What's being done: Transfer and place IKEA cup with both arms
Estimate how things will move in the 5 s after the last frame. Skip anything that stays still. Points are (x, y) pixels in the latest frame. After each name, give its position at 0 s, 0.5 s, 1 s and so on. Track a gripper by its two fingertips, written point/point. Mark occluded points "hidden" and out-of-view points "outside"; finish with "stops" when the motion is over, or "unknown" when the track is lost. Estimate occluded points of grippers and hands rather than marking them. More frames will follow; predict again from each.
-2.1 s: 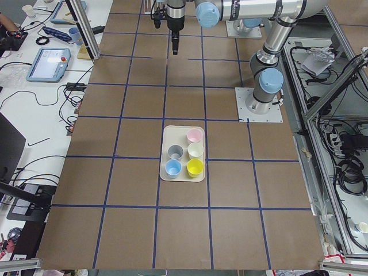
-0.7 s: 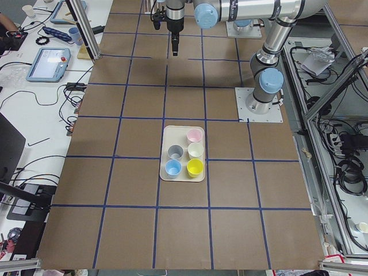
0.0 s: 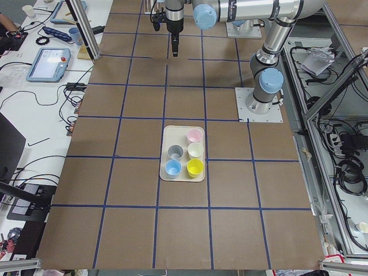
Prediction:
robot's left gripper: (176, 57)/(176, 45) (175, 57)/(175, 45) (175, 57)/(175, 45) (176, 58)/(176, 47) (176, 58)/(175, 46) (176, 59)/(176, 47) (176, 59)/(175, 47) (174, 55)/(174, 42) (173, 45)/(172, 29) (174, 35)/(173, 18) (175, 30)/(172, 12)

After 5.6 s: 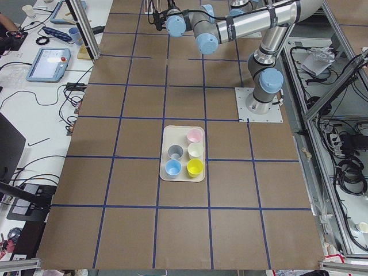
robot's left gripper: (174, 18)/outside (175, 12)/outside (175, 4)/outside (174, 4)/outside (172, 4)/outside (170, 7)/outside (169, 2)/outside (171, 1)/outside outside outside outside

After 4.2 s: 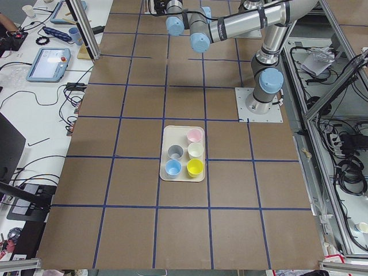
light blue cup: hidden hidden hidden hidden hidden hidden (168, 49) (170, 75) (171, 101) (169, 117) (167, 132)
robot's left gripper: outside outside outside outside outside (166, 20)/(166, 20) (166, 46)/(166, 46) (174, 81)/(174, 81) (174, 102)/(174, 102) (170, 118)/(170, 118) (171, 128)/(171, 128)

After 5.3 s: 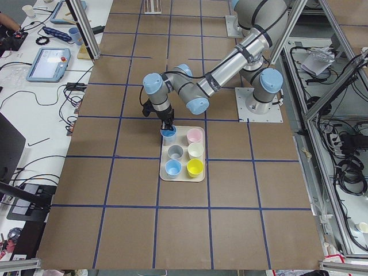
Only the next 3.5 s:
robot's left gripper: (173, 131)/(173, 131) (175, 133)/(175, 132) (174, 136)/(179, 125) (168, 122)/(172, 108) (163, 80)/(166, 67) (172, 52)/(173, 39) (183, 47)/(183, 36) (185, 50)/(186, 38)

